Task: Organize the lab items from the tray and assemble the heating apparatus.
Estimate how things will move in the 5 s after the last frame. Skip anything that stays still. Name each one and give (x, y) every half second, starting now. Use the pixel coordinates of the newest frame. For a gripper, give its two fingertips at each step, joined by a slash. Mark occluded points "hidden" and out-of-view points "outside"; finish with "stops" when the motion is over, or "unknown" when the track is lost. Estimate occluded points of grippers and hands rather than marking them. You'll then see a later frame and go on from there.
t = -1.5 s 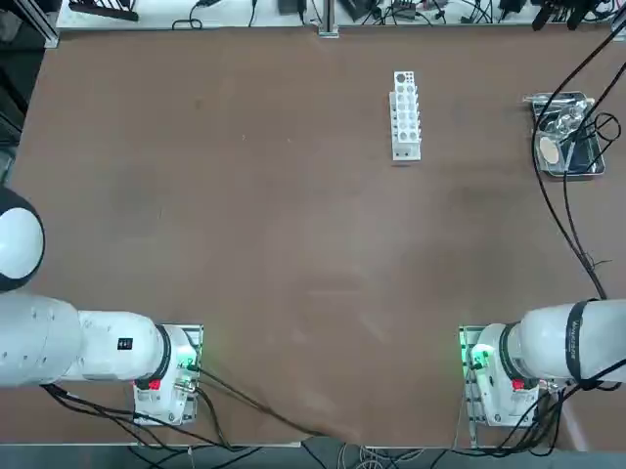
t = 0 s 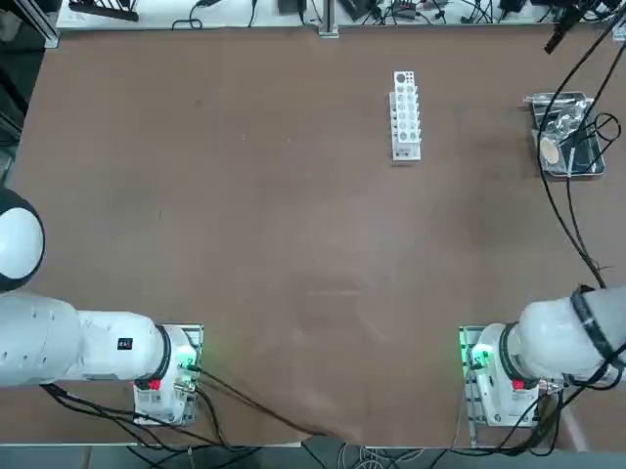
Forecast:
right gripper: (547, 50)/(554, 46) (550, 66)/(558, 60) (545, 57)/(548, 78) (541, 62)/(545, 90) (538, 71)/(543, 98) (534, 79)/(539, 106) (536, 83)/(541, 107) (536, 86)/(542, 109) (532, 89)/(539, 110) (528, 90)/(535, 112) (526, 91)/(533, 112)

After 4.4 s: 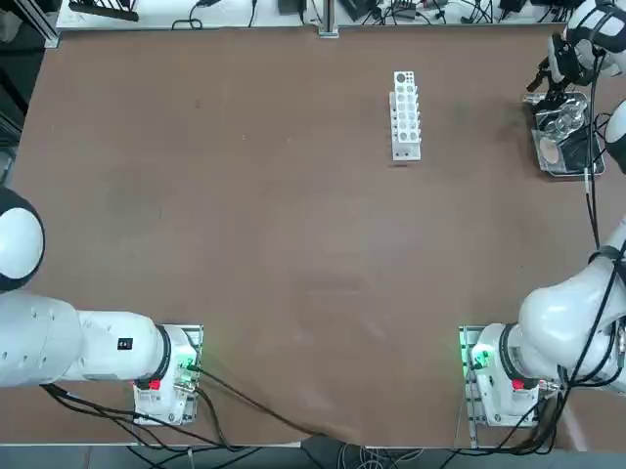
clear glass test tube: (549, 98) (549, 98) (549, 98) (549, 98) (549, 98) (549, 98) (549, 98) (546, 91) (543, 74) (536, 59) (514, 53)
right gripper: (528, 90)/(535, 111) (527, 91)/(533, 112) (525, 92)/(531, 113) (524, 93)/(530, 113) (523, 95)/(528, 111) (521, 97)/(526, 109) (520, 97)/(524, 107) (519, 85)/(521, 97) (520, 67)/(522, 78) (516, 51)/(519, 63) (499, 41)/(502, 53)

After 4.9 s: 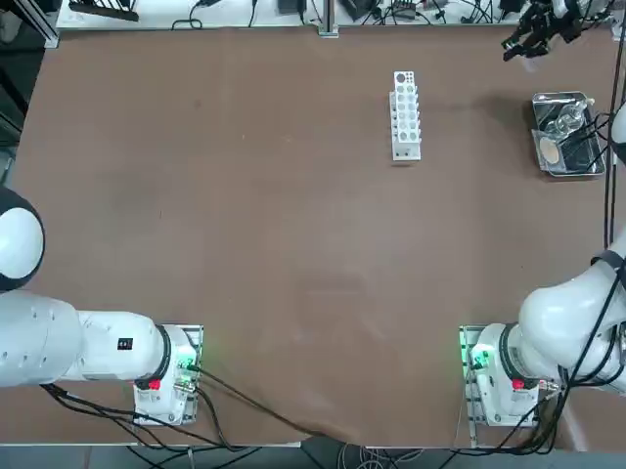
clear glass test tube: (519, 56) (499, 44) (477, 37) (453, 35) (437, 35) (425, 36) (413, 36) (409, 41) (407, 46) (406, 49) (406, 52)
right gripper: (503, 46)/(506, 59) (488, 25)/(489, 36) (471, 10)/(472, 20) (451, 2)/(452, 11) (434, 1)/(435, 10) (422, 2)/(422, 11) (410, 2)/(410, 10) (407, 7)/(407, 16) (406, 12)/(406, 22) (405, 16)/(405, 27) (404, 19)/(404, 29)

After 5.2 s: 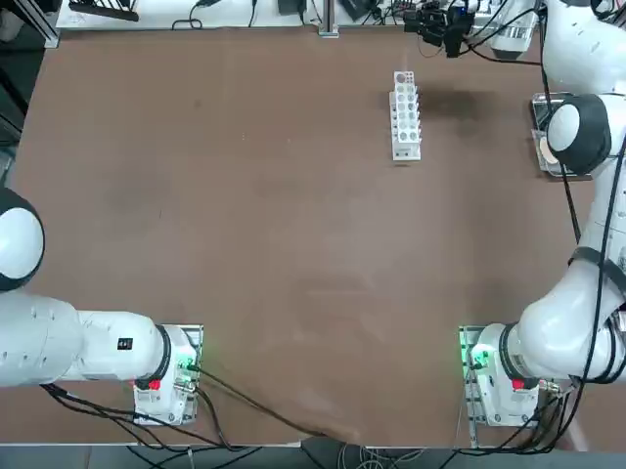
clear glass test tube: (406, 53) (405, 55) (405, 58) (404, 61) (404, 64) (405, 71) stops
right gripper: (404, 20)/(404, 30) (403, 23)/(403, 34) (402, 26)/(403, 37) (401, 30)/(402, 41) (401, 32)/(401, 44) (401, 31)/(403, 50) (414, 24)/(417, 47) (437, 14)/(442, 34) (468, 10)/(474, 32) (502, 7)/(510, 34) (536, 4)/(545, 35)

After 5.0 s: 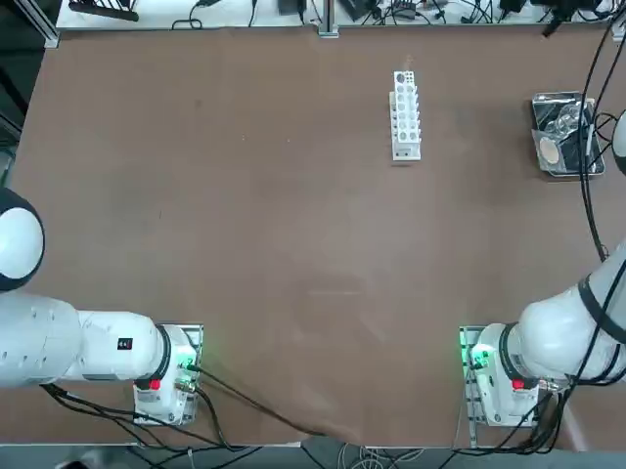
right gripper: (536, 4)/(545, 35) (557, 41)/(570, 27) (569, 43)/(594, 35) (584, 58)/(611, 50) (583, 80)/(608, 73) (578, 97)/(598, 90) (575, 105)/(593, 99) (571, 108)/(590, 103) (570, 112)/(589, 106) (569, 115)/(588, 109) (568, 116)/(587, 111)

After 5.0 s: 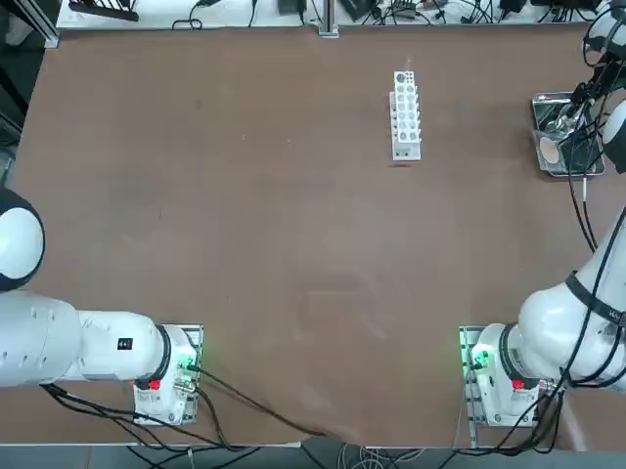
small clear glass flask: (571, 116) (571, 116) (571, 113) (570, 90) (558, 54) (522, 66) (506, 90) (495, 115) (485, 139) (482, 146) (482, 146)
right gripper: (568, 116)/(587, 111) (571, 115)/(584, 111) (573, 110)/(582, 108) (571, 85)/(580, 83) (554, 45)/(565, 44) (515, 59)/(529, 60) (500, 83)/(513, 84) (491, 108)/(504, 109) (482, 133)/(494, 134) (486, 127)/(503, 127) (494, 110)/(519, 110)

